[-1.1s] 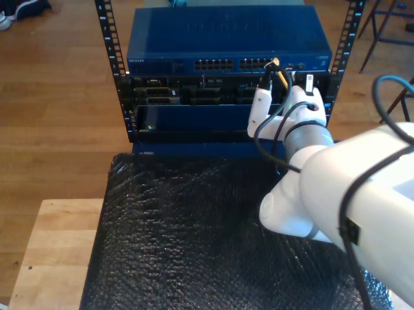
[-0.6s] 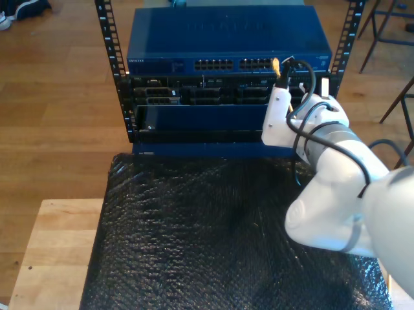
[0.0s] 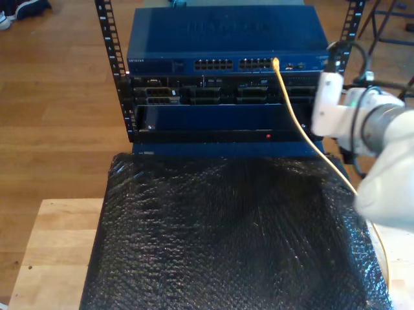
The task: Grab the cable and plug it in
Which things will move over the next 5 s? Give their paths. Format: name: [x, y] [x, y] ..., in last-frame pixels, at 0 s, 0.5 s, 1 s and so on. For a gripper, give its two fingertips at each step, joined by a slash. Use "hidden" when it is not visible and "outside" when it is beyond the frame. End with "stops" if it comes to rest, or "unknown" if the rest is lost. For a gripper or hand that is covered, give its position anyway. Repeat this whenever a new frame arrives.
robot's right gripper: [348, 134]/[354, 97] outside outside outside outside outside outside outside outside outside outside

